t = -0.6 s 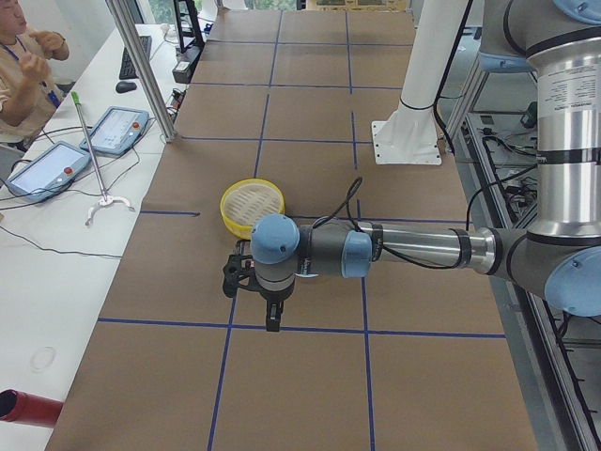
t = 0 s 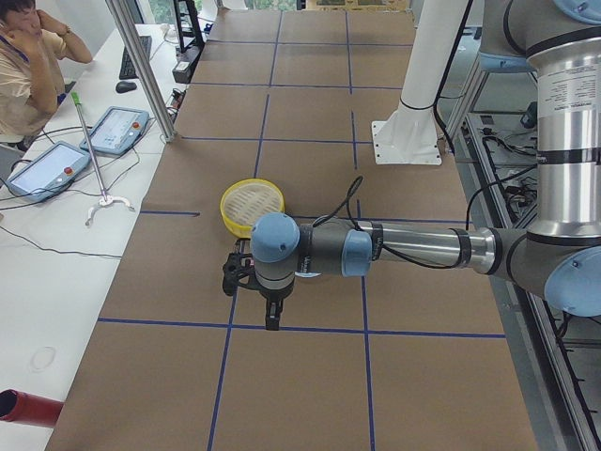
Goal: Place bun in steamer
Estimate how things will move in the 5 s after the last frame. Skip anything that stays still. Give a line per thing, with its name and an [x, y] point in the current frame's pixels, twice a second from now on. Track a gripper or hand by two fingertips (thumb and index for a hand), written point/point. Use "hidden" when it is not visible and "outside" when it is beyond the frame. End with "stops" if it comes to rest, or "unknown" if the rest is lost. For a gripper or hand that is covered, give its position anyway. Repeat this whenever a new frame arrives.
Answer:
white bun: hidden hidden hidden hidden [310, 253] [310, 253] [310, 253] [310, 250] [289, 225] [262, 194] [257, 195]
black robot gripper: [271, 330]/[273, 315] [272, 308]/[274, 294] [273, 287]/[275, 274] [287, 272]/[288, 260] [302, 263]/[302, 251] [305, 261]/[305, 250] [308, 260]/[309, 249] [309, 255]/[310, 246] [288, 231]/[289, 222] [262, 201]/[263, 191] [257, 201]/[258, 191]
human hand on the left: [13, 32]/[16, 28] [14, 32]/[19, 27] [16, 33]/[22, 26] [14, 32]/[19, 25] [12, 31]/[15, 24] [13, 31]/[18, 24] [15, 32]/[21, 24] [17, 32]/[26, 24] stops

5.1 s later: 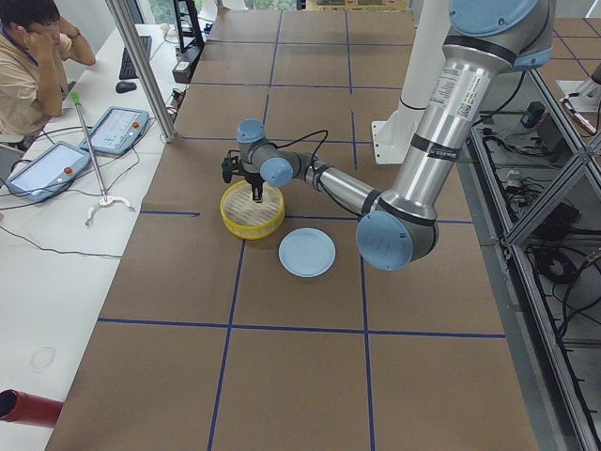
black robot gripper: [257, 202]/[258, 193] [259, 205]/[260, 195] [259, 207]/[260, 197] [258, 209]/[259, 199] [257, 212]/[258, 201] [248, 226]/[250, 214] [236, 247]/[239, 235] [226, 271]/[230, 257] [248, 330]/[256, 315] [254, 332]/[262, 317] [260, 334]/[267, 319]
human hand on the left: [20, 33]/[29, 25] [20, 33]/[28, 25] [20, 33]/[28, 25] [20, 33]/[29, 25] [20, 33]/[30, 25] [19, 33]/[28, 25] [19, 32]/[26, 25] [18, 32]/[24, 24] [19, 32]/[26, 24] [28, 31]/[34, 24] [37, 30]/[43, 24]

